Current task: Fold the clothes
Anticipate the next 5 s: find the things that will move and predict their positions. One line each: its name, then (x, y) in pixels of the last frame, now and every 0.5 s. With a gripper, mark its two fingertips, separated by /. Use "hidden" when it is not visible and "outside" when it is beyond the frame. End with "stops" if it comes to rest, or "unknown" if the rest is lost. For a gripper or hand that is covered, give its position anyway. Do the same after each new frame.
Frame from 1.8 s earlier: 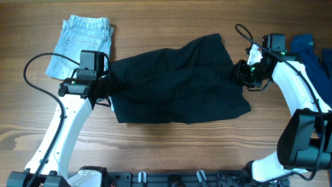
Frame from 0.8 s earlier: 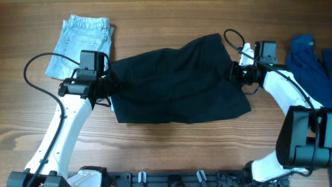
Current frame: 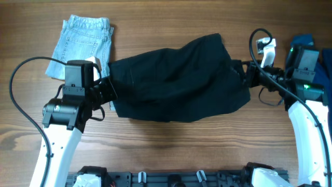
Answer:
black shorts: (183, 83) (189, 82) (193, 78) (189, 77) (189, 77) (189, 77) (188, 76) (186, 74) (186, 74) (190, 75) (191, 77)
robot's left gripper: (113, 86)/(113, 86) (116, 94)/(116, 94) (116, 72)/(116, 72) (101, 77)/(118, 69) (114, 99)/(126, 94) (116, 97)/(129, 92) (117, 97)/(129, 92) (116, 97)/(130, 91) (124, 83)/(124, 82) (135, 82)/(137, 82) (134, 87)/(138, 87)
robot's right gripper: (232, 65)/(232, 65) (260, 65)/(260, 65) (245, 40)/(245, 40) (233, 44)/(242, 48) (235, 61)/(245, 66) (232, 52)/(241, 54) (226, 39)/(227, 39) (220, 34)/(228, 37) (248, 52)/(254, 57) (237, 83)/(239, 85) (246, 100)/(248, 102)

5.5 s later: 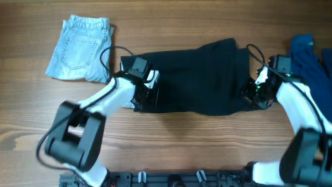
black shorts: (190, 79) (188, 82) (184, 84) stops
robot's left gripper: (155, 100)/(155, 100) (137, 94)/(137, 94) (137, 92)/(140, 91) (122, 69)/(135, 67) (112, 51)/(122, 49) (117, 50)/(117, 50) (107, 44)/(112, 43) (116, 51)/(121, 50) (119, 51)/(119, 51) (102, 44)/(106, 42) (119, 54)/(124, 52)
robot's right gripper: (238, 95)/(241, 98) (228, 116)/(229, 117) (241, 63)/(249, 68) (234, 65)/(240, 69) (233, 65)/(241, 71) (233, 65)/(241, 71) (238, 62)/(239, 62) (238, 62)/(239, 62) (238, 61)/(238, 61) (238, 54)/(238, 54) (236, 61)/(236, 61)

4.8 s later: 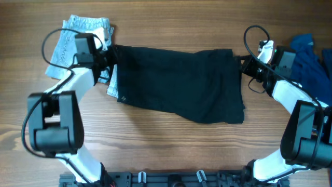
black shorts: (183, 84) (183, 84) (183, 84) (183, 83) (183, 83) (182, 82) (181, 81) (180, 81) (179, 81) (179, 81) (192, 82)
robot's left gripper: (118, 51)/(124, 49) (119, 54)/(123, 53) (117, 55)/(122, 54) (123, 51)/(123, 51) (105, 45)/(109, 43) (121, 58)/(125, 57) (124, 53)/(124, 53) (106, 46)/(106, 46) (111, 77)/(118, 73) (114, 89)/(122, 86) (113, 96)/(115, 95)
robot's right gripper: (237, 60)/(237, 60) (236, 61)/(236, 61) (236, 61)/(236, 62) (238, 62)/(238, 62) (243, 56)/(243, 56) (242, 58)/(242, 58) (242, 58)/(242, 58) (245, 51)/(246, 51) (234, 77)/(243, 84) (233, 92)/(236, 94) (254, 96)/(255, 96)

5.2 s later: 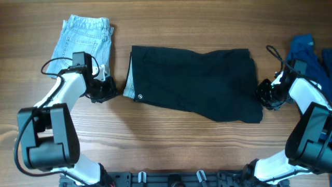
black shorts: (198, 83) (198, 83) (198, 83) (198, 82) (195, 83) (191, 83) (190, 83) (195, 87) (199, 90) (196, 91) (179, 93)
robot's left gripper: (117, 95)/(121, 93) (138, 85)/(146, 84) (138, 86)/(146, 85) (132, 91)/(141, 89) (136, 94)/(136, 94) (129, 96)/(129, 96) (120, 101)/(120, 101) (111, 87)/(123, 82) (130, 78)/(139, 75) (148, 82)/(148, 82) (107, 67)/(108, 67)
robot's right gripper: (252, 95)/(259, 101) (245, 81)/(255, 89) (234, 83)/(239, 86) (222, 94)/(226, 96) (222, 91)/(223, 91) (218, 83)/(218, 83) (224, 81)/(225, 81) (226, 88)/(232, 91) (209, 88)/(216, 89) (210, 88)/(216, 89) (217, 86)/(222, 87)

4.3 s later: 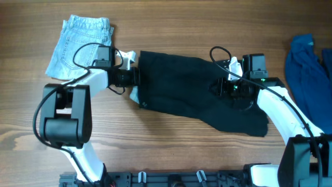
black shorts: (202, 91) (186, 92) (169, 94) (156, 95) (156, 95) (156, 95) (160, 92) (119, 65) (87, 52) stops
robot's left gripper: (144, 80)/(149, 79) (134, 90)/(134, 90) (136, 67)/(136, 67) (148, 81)/(172, 84) (127, 79)/(150, 77) (122, 83)/(142, 81) (145, 89)/(145, 89) (106, 40)/(106, 40) (58, 60)/(71, 52) (47, 47)/(65, 38) (84, 77)/(118, 80)
robot's right gripper: (210, 88)/(216, 89) (215, 87)/(220, 88) (217, 86)/(223, 87) (217, 87)/(223, 89) (207, 89)/(213, 89) (207, 90)/(213, 91) (207, 90)/(213, 90) (207, 90)/(213, 90) (207, 91)/(213, 92) (207, 78)/(217, 77) (219, 82)/(241, 68)

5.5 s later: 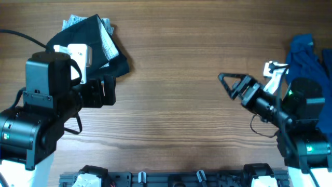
robot's left gripper: (79, 78)/(115, 80) (79, 78)/(114, 80) (79, 78)/(114, 80) (80, 78)/(115, 80) (80, 78)/(115, 80) (80, 78)/(115, 80) (80, 78)/(114, 80) (68, 59)/(105, 59) (68, 94)/(97, 89) (78, 101)/(106, 99) (83, 101)/(111, 102)
robot's right gripper: (221, 75)/(233, 86) (234, 71)/(221, 98) (246, 118)/(245, 144) (251, 91)/(279, 96) (232, 100)/(258, 100) (229, 102)/(256, 99) stops

